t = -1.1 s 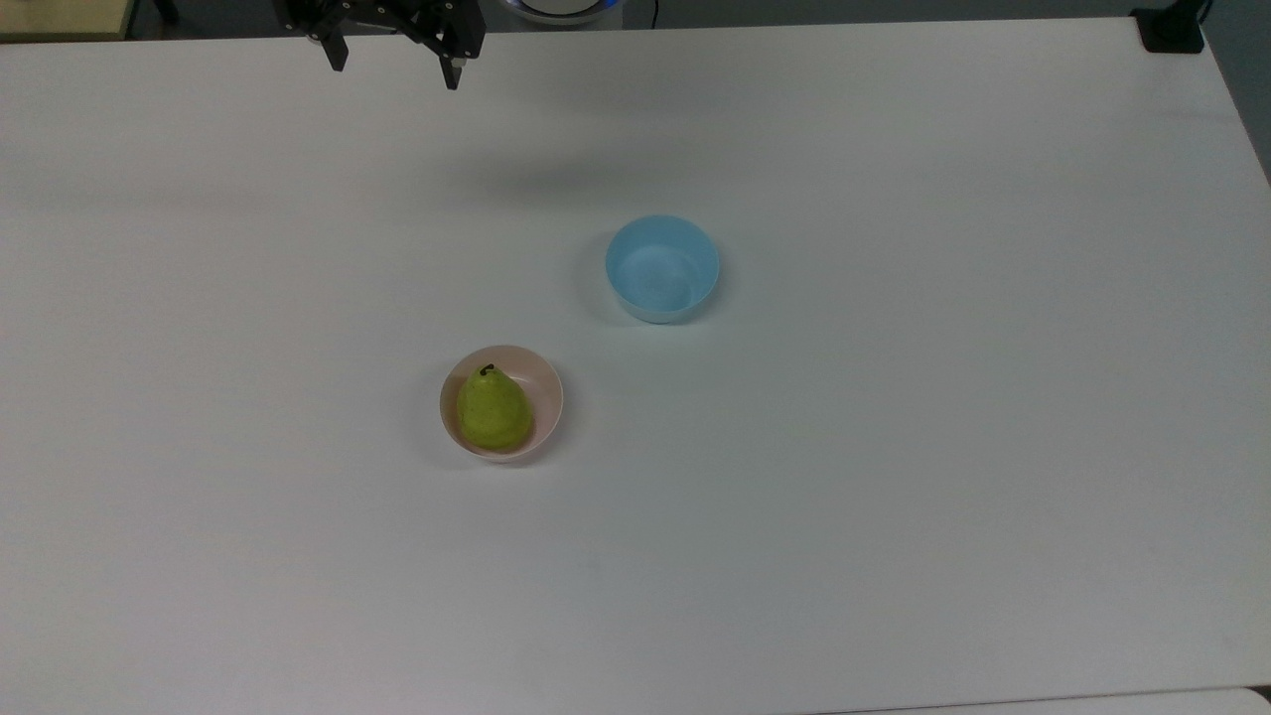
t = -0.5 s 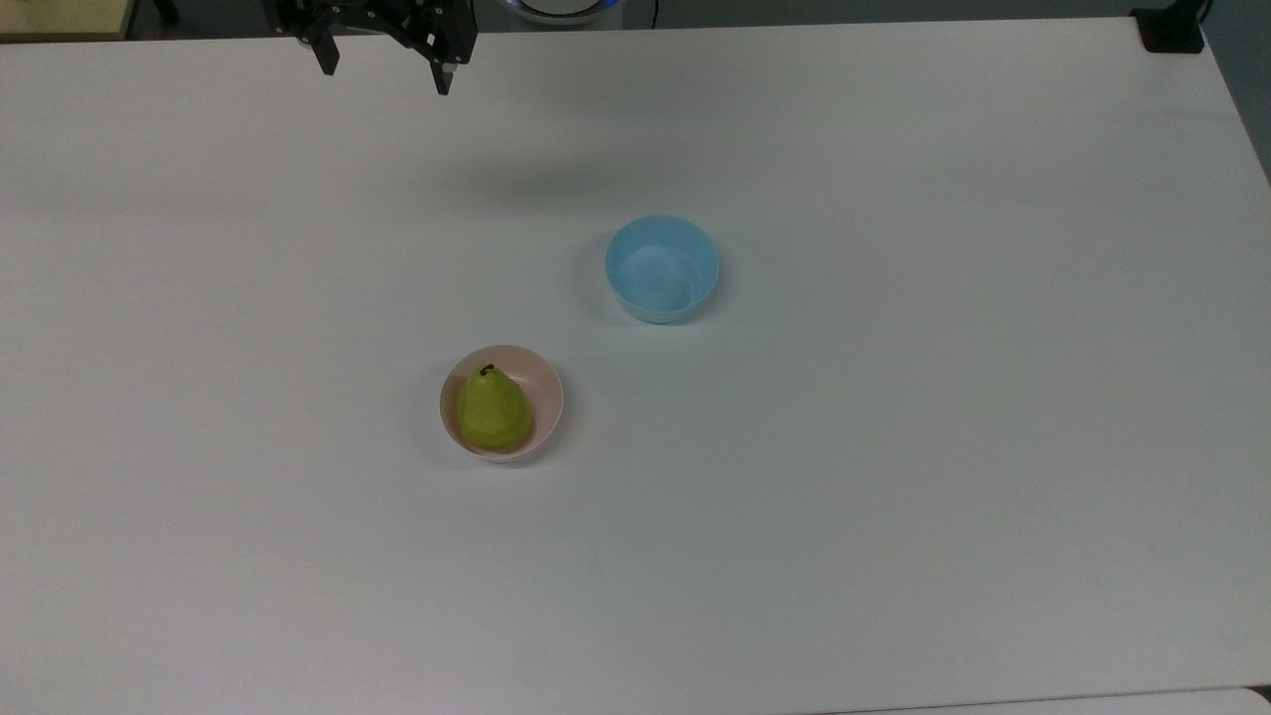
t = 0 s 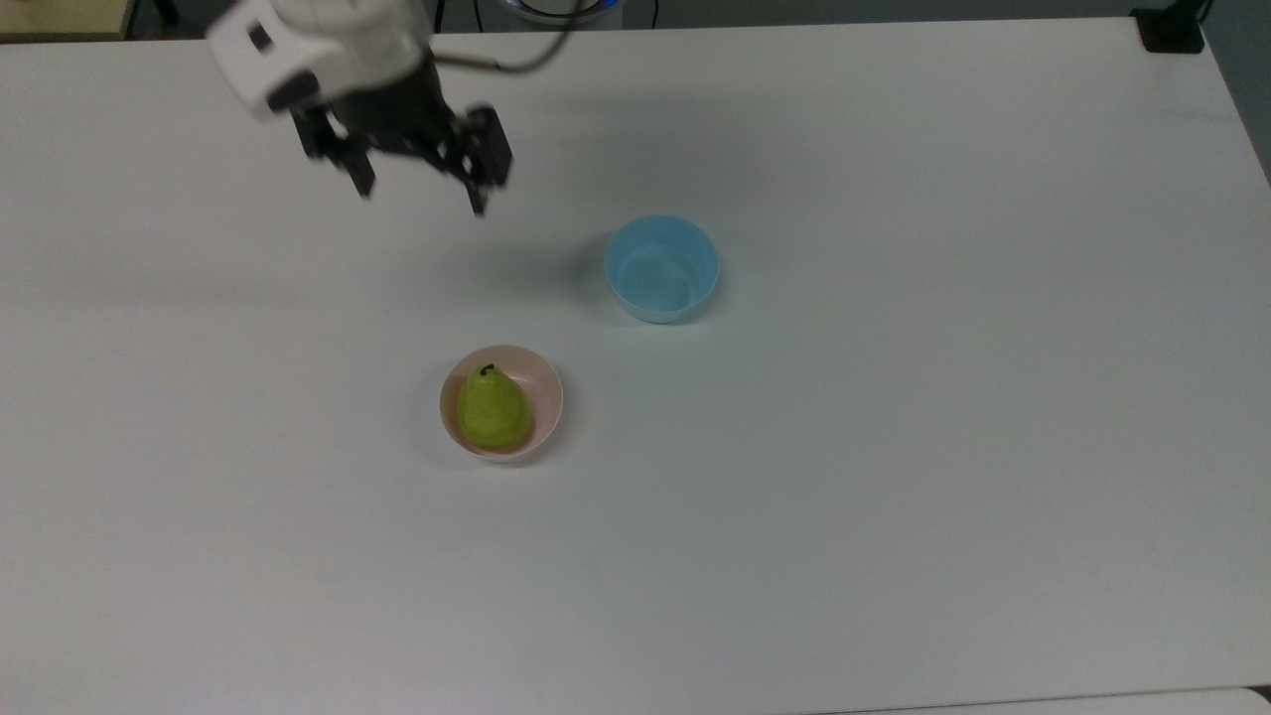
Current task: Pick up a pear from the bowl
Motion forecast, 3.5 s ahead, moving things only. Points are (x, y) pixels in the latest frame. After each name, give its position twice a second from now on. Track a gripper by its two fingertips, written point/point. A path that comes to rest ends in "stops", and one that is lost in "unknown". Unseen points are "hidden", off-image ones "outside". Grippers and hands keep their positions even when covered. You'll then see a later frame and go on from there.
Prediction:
green pear: (495, 409) (495, 409) (494, 410) (488, 410) (461, 332) (431, 245) (416, 243) (414, 253)
gripper: (375, 193)/(476, 207) (434, 360)/(527, 381) (456, 395)/(536, 411) (461, 411)/(526, 421) (430, 346)/(499, 353) (393, 229)/(457, 225) (388, 259)/(447, 255) (368, 262)/(452, 257)

